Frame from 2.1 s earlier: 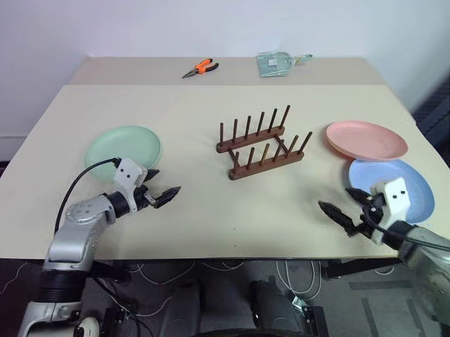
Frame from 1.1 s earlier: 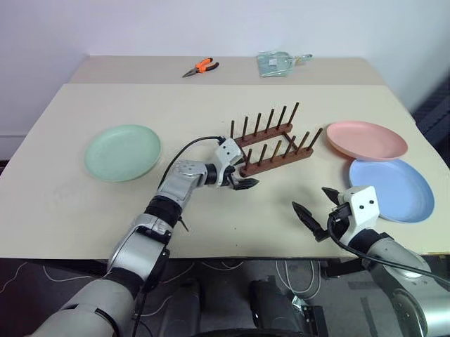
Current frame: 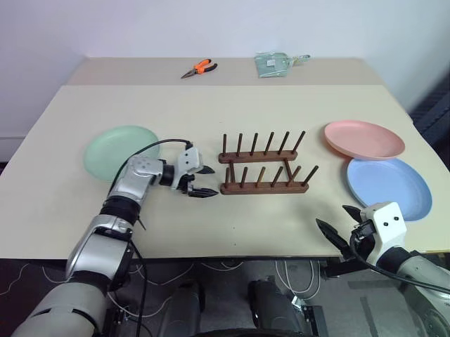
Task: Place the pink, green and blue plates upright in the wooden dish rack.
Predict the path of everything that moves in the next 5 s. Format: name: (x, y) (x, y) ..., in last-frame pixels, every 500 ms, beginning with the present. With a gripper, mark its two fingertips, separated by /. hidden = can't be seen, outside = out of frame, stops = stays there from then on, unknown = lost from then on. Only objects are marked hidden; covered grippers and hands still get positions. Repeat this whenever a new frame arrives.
wooden dish rack: (264, 167) (271, 168) (271, 152) (267, 150) stops
pink plate: (366, 140) (372, 145) (368, 144) (366, 140) (372, 132) (406, 91) (343, 81) (330, 92) (320, 113) (310, 128) (313, 129)
left gripper: (215, 172)/(219, 193) (233, 200)/(235, 204) (242, 176)/(243, 179) (246, 176)/(247, 179) (258, 158)/(258, 162) (233, 135)/(236, 138) (217, 157)/(219, 161) (221, 175)/(222, 179) (220, 176)/(224, 185) (159, 142)/(178, 152) (118, 141)/(135, 145)
right gripper: (316, 219)/(342, 206) (300, 207)/(302, 204) (315, 185)/(322, 180) (360, 178)/(379, 168) (383, 154)/(392, 144) (380, 139)/(378, 137) (327, 117)/(337, 114) (327, 117)/(338, 114) (323, 122)/(335, 116) (320, 133)/(343, 104) (280, 167)/(302, 128)

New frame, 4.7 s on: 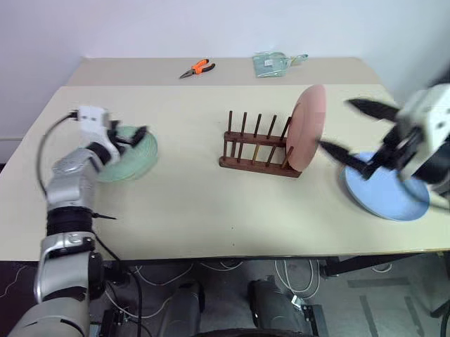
pink plate: (307, 128) (317, 130) (314, 129) stops
green plate: (120, 154) (134, 148) (190, 116) (239, 91) (265, 72) (289, 65) (294, 92) (282, 111) (279, 123) stops
blue plate: (387, 186) (396, 192) (394, 191) (391, 189) (392, 190) (392, 190) (390, 189) (390, 189) (392, 190) (391, 189) (384, 151)
left gripper: (120, 121)/(147, 127) (117, 154)/(126, 157) (157, 112)/(161, 113) (191, 78)/(195, 79) (177, 95)/(187, 102) (175, 118)/(189, 131) (203, 152)/(212, 166) (207, 157)/(216, 171) (208, 157)/(217, 170) (214, 159)/(223, 173) (213, 156)/(221, 170)
right gripper: (319, 142)/(347, 101) (254, 185)/(273, 147) (246, 160)/(253, 134) (250, 121)/(249, 118) (257, 110)/(262, 110) (266, 103)/(275, 105) (273, 113)/(282, 115) (266, 121)/(284, 118) (299, 86)/(333, 72) (342, 147)/(373, 139) (353, 168)/(370, 168)

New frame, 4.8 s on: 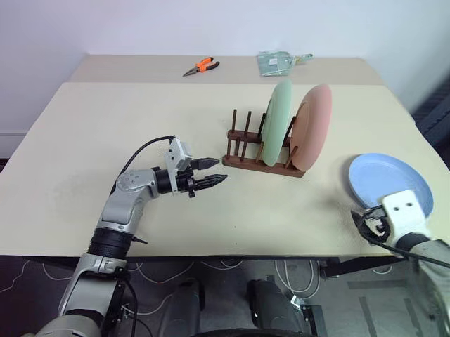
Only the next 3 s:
blue plate: (391, 187) (375, 95) (359, 4) (253, 80) (242, 96) (242, 119) (247, 118)
left gripper: (220, 161)/(228, 176) (202, 148)/(212, 162) (185, 136)/(196, 148) (194, 160)/(204, 173) (196, 160)/(206, 173) (196, 161)/(206, 174) (190, 157)/(200, 169)
right gripper: (351, 210)/(370, 210) (356, 105)/(371, 105) (362, 0)/(373, 0) (249, 62)/(255, 64) (239, 75)/(245, 76) (250, 80)/(261, 76) (321, 60)/(358, 40)

